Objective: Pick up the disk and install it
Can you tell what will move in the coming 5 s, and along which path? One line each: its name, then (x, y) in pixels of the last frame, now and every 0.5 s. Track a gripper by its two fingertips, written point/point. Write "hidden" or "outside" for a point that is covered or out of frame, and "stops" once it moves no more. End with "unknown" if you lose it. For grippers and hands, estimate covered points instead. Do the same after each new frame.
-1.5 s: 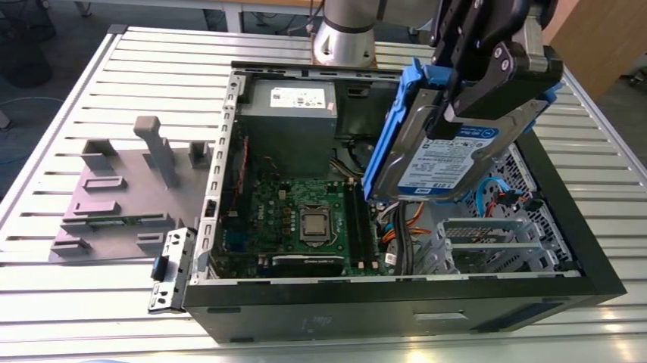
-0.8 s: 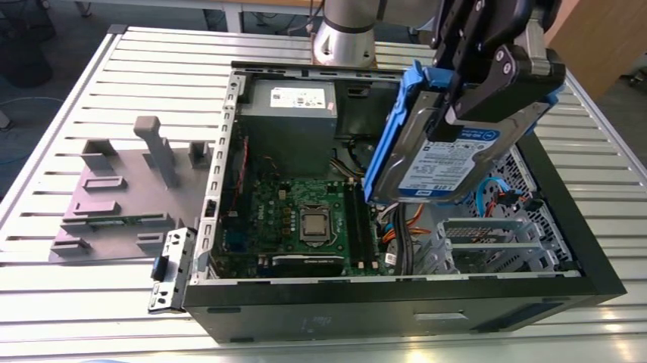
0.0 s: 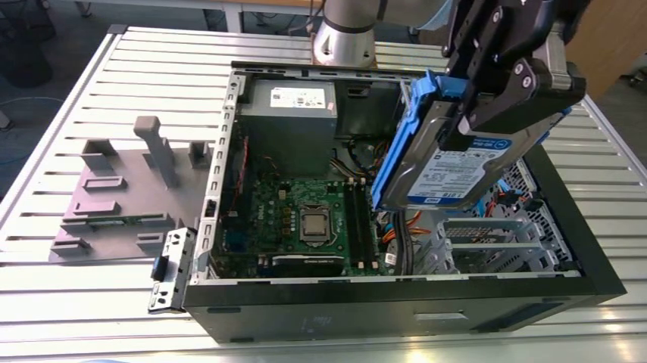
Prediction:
hard disk in blue caddy: (461, 148) (470, 153) (478, 157) (487, 161) (498, 164) (510, 169) (518, 172) (523, 174) (527, 176) (531, 178) (534, 180)
gripper: (443, 121)/(450, 144) (450, 125)/(458, 149) (459, 130)/(467, 154) (470, 132)/(479, 157) (485, 136)/(495, 160) (499, 140)/(509, 164) (510, 144)/(521, 168) (516, 146)/(528, 171) (523, 148)/(536, 172) (529, 150)/(542, 175) (535, 153)/(548, 177)

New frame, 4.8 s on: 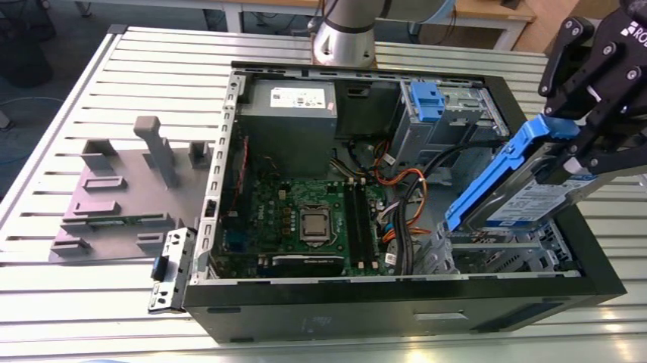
hard disk in blue caddy: (534, 179) (533, 182) (533, 184) (532, 186) (532, 189) (531, 190) (530, 191) stops
gripper: (533, 152)/(547, 176) (536, 154)/(549, 178) (536, 156)/(549, 180) (535, 159)/(548, 183) (534, 162)/(547, 186) (533, 164)/(546, 188) (532, 166)/(544, 190) (530, 168)/(543, 191) stops

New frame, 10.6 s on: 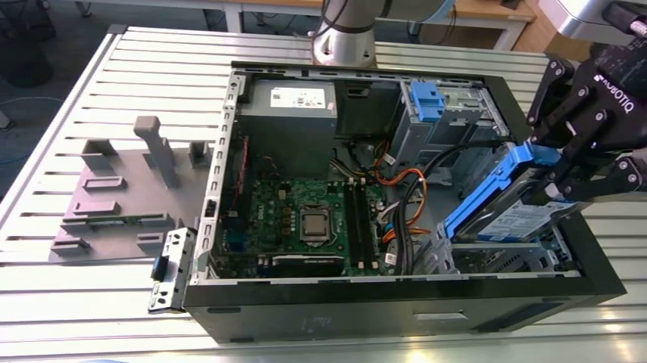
hard disk in blue caddy: (521, 196) (520, 196) (519, 197) (519, 197) (519, 197) (519, 198) (519, 198) (488, 225) (469, 242) stops

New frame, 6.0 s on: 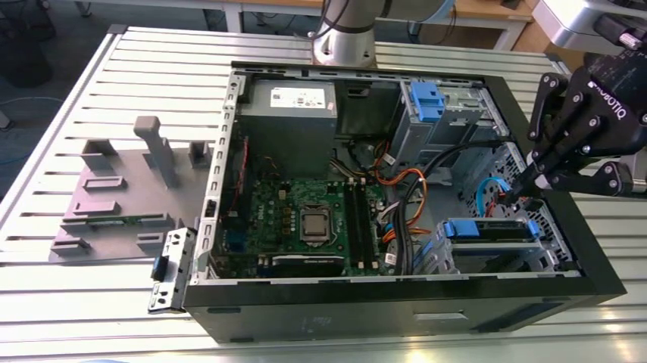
gripper: (524, 189)/(524, 190) (523, 189)/(524, 190) (521, 188)/(522, 188) (520, 188)/(521, 189) (520, 189)/(520, 190) (519, 190)/(519, 191) (517, 192)/(517, 193) (515, 194)/(516, 194) (514, 195)/(514, 196) (512, 197)/(512, 198) (510, 199)/(510, 200)

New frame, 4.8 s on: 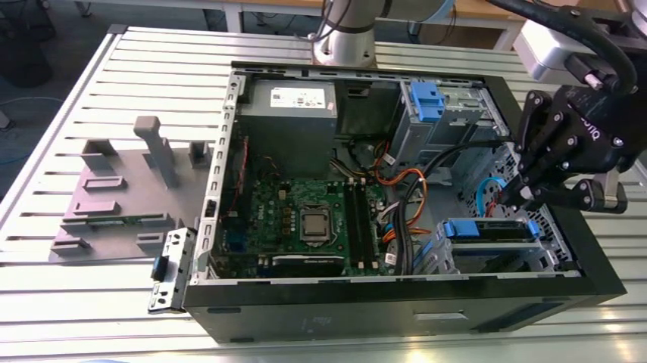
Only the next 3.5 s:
gripper: (511, 198)/(511, 199) (509, 201)/(509, 201) (507, 203)/(507, 203) (506, 204)/(506, 204) (505, 204)/(506, 205) (506, 204)/(506, 205) (504, 201)/(507, 208) (502, 194)/(510, 215)

